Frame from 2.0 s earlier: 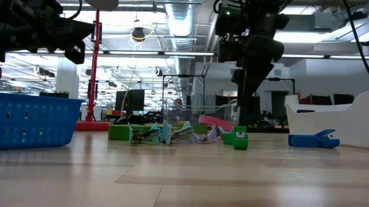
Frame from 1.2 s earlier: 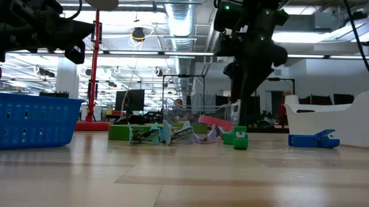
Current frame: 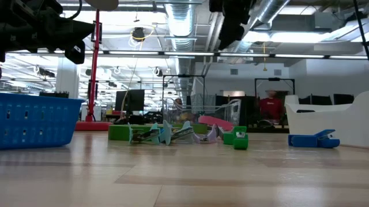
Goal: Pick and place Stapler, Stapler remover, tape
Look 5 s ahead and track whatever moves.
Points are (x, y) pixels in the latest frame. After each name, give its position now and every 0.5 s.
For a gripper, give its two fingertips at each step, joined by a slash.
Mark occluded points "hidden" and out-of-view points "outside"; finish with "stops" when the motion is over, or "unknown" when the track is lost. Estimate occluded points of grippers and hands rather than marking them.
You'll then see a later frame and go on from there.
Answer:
robot's right gripper: (219, 40)/(219, 50) (217, 38)/(216, 47) (216, 37)/(216, 47) (216, 37)/(216, 47) (216, 30)/(215, 43) (216, 30)/(215, 43) (211, 27)/(211, 41) (211, 21)/(211, 38) (218, 26)/(215, 41) (226, 53)/(220, 64) (252, 96)/(233, 99)

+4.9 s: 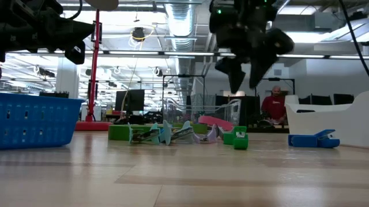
gray shark staple remover: (224, 133) (224, 133) (224, 133) (226, 132) (227, 131) (229, 131) (230, 131) (229, 128) (222, 121) (216, 114) (221, 127)
robot's right gripper: (251, 91)/(234, 95) (243, 107)/(220, 105) (243, 129)/(227, 127) (240, 120)/(232, 119) (244, 125)/(234, 124) (243, 125)/(236, 124) (240, 125)/(240, 125) (238, 117)/(238, 117) (237, 98)/(237, 98) (222, 103)/(222, 103) (225, 120)/(225, 120)

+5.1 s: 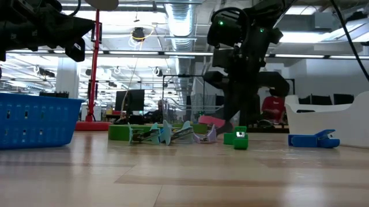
gray shark staple remover: (222, 129) (224, 132) (224, 132) (225, 131) (226, 124) (238, 93) (273, 77) (306, 76) (322, 85) hidden hidden
robot's right gripper: (225, 120)/(225, 120) (233, 123)/(226, 121) (236, 127)/(229, 125) (232, 126)/(231, 125) (231, 118)/(231, 118) (244, 82)/(244, 82) (275, 66)/(275, 66) (314, 67)/(314, 67) (327, 75)/(327, 75) (329, 75)/(320, 78) (304, 65)/(291, 69)

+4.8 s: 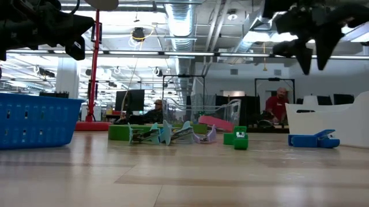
robot's right gripper: (319, 71)/(306, 75) (274, 60)/(262, 63) (241, 61)/(230, 63) (226, 69)/(214, 70) (211, 74)/(200, 74) (197, 60)/(187, 59) (198, 67)/(187, 67) (188, 66)/(180, 66) (181, 59)/(174, 60) (192, 54)/(185, 55) (204, 69)/(195, 69)

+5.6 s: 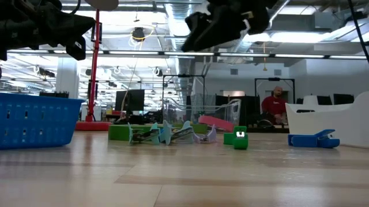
lilac shark staple remover: (206, 136) (206, 136) (206, 136) (206, 136) (206, 136) (208, 136) (212, 136) (212, 136) (213, 135) (234, 97) (260, 77)
robot's right gripper: (192, 50)/(182, 51) (178, 57)/(168, 58) (187, 75)/(177, 76) (202, 96)/(192, 95) (224, 102)/(211, 101) (224, 122)/(213, 121) (222, 129)/(211, 127) (219, 128)/(216, 128) (218, 126)/(218, 126) (230, 86)/(230, 86) (264, 69)/(264, 69)

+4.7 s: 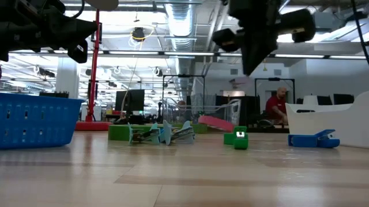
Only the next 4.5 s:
lilac shark staple remover: (242, 82) (271, 76) (296, 79) (316, 94) hidden hidden hidden hidden hidden hidden
robot's right gripper: (245, 75)/(245, 75) (274, 66)/(274, 66) (302, 74)/(302, 74) (317, 86)/(317, 86) (317, 85)/(311, 86) (291, 66)/(282, 68) (290, 55)/(271, 60) (273, 59)/(255, 64) (226, 57)/(217, 64) (208, 85)/(204, 91)

